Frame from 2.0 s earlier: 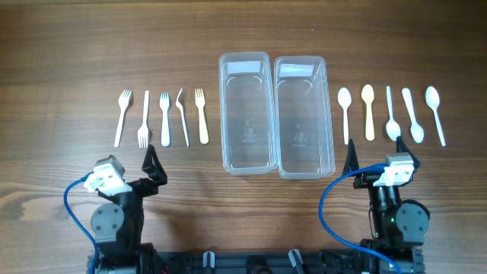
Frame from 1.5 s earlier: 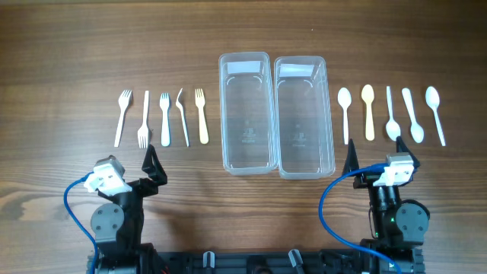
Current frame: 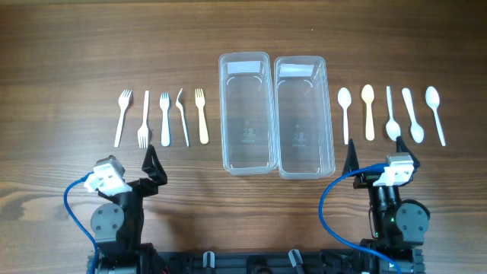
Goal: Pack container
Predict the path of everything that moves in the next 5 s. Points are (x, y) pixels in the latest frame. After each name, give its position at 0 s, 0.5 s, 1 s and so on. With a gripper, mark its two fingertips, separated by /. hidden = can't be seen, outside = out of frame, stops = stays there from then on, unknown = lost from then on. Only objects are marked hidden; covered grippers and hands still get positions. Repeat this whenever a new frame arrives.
robot's right gripper: (352, 140)/(395, 138) (352, 140)/(395, 138) (352, 140)/(395, 138) (352, 140)/(396, 137) (349, 141)/(392, 137) (369, 86)/(416, 84) (357, 51)/(399, 45) (361, 80)/(382, 80) (356, 102)/(378, 103) (368, 102)/(389, 102) (367, 104)/(386, 104)

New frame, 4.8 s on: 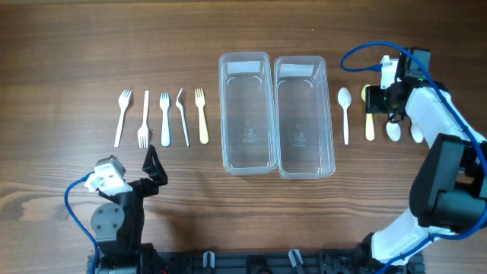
yellow plastic spoon: (369, 111) (369, 111) (375, 101) (374, 83) (339, 55) (305, 83) (294, 105) (293, 111) stops
robot's right gripper: (368, 102)/(389, 101) (363, 108)/(381, 108) (370, 107)/(371, 107) (386, 68)/(388, 68) (324, 49)/(327, 48) (301, 80)/(303, 80) (294, 81)/(312, 78) (355, 63)/(374, 63) (348, 91)/(364, 91) (340, 106)/(354, 106) (339, 107)/(352, 107)

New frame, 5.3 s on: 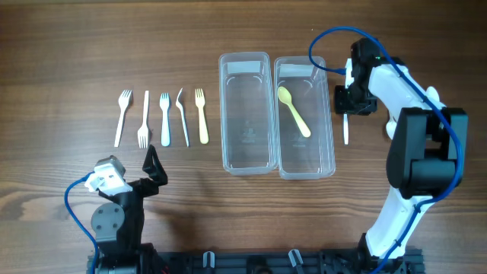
white plastic spoon: (345, 113) (345, 112) (349, 104) (350, 81) (335, 82) (325, 94) (314, 106) (310, 110) stops
robot's right gripper: (338, 111)/(351, 111) (344, 111)/(344, 111) (348, 103)/(349, 104) (353, 80)/(354, 80) (324, 77)/(325, 77) (296, 85)/(315, 82) (350, 63)/(379, 61) (396, 82)/(417, 83) (383, 101)/(397, 102) (387, 105)/(400, 107) (386, 108)/(398, 109)

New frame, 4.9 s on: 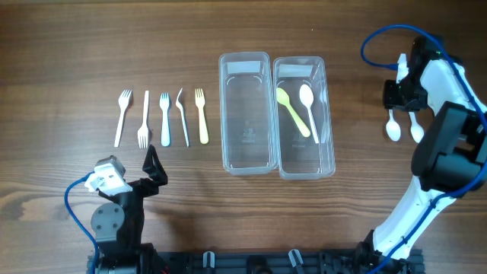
white plastic spoon: (392, 117) (392, 117) (392, 117) (390, 117) (389, 96) (373, 70) (332, 81) (298, 91) (295, 98) (292, 105) (291, 108)
robot's right gripper: (386, 107)/(399, 108) (387, 108)/(396, 109) (383, 103)/(393, 104) (382, 107)/(390, 108) (389, 100)/(390, 100) (350, 39)/(351, 39) (294, 78)/(294, 78) (286, 85)/(306, 79) (325, 68)/(361, 61) (418, 80)/(448, 80) (399, 112)/(420, 113)

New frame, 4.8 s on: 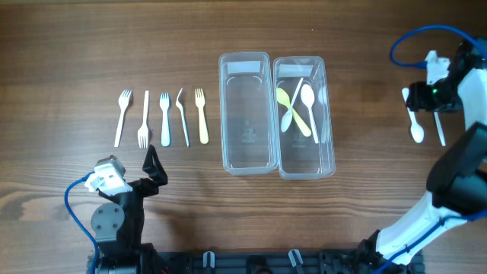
white plastic spoon: (291, 108) (291, 108) (291, 108) (291, 108) (290, 109) (285, 114) stops
white wide-handled plastic spoon: (412, 116) (410, 116) (401, 112) (366, 96) (335, 86) (323, 99) (313, 110) stops
robot's right gripper: (408, 104)/(430, 104) (402, 113)/(413, 114) (405, 109)/(406, 109) (393, 75)/(394, 75) (323, 81)/(323, 81) (297, 86)/(308, 84) (322, 81)/(338, 79) (427, 79)/(453, 79) (434, 106)/(457, 107) (421, 114)/(441, 115) (430, 114)/(431, 115)

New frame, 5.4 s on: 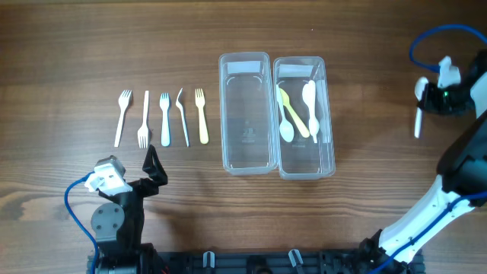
white plastic spoon: (419, 104) (366, 69) (288, 75) (291, 90) (298, 102) (296, 111) stops
robot's left gripper: (115, 156)/(151, 146) (115, 156)/(151, 146) (115, 156)/(151, 146) (115, 156)/(151, 146) (115, 156)/(151, 146) (115, 156)/(151, 146) (115, 156)/(151, 146) (115, 156)/(151, 146) (99, 143)/(138, 133) (75, 71)/(120, 54) (98, 75)/(136, 60)
robot's right gripper: (418, 102)/(418, 102) (356, 54)/(357, 54) (285, 76)/(285, 76) (289, 93)/(289, 93) (296, 101)/(306, 101) (317, 55)/(339, 55) (386, 37)/(427, 43) stops

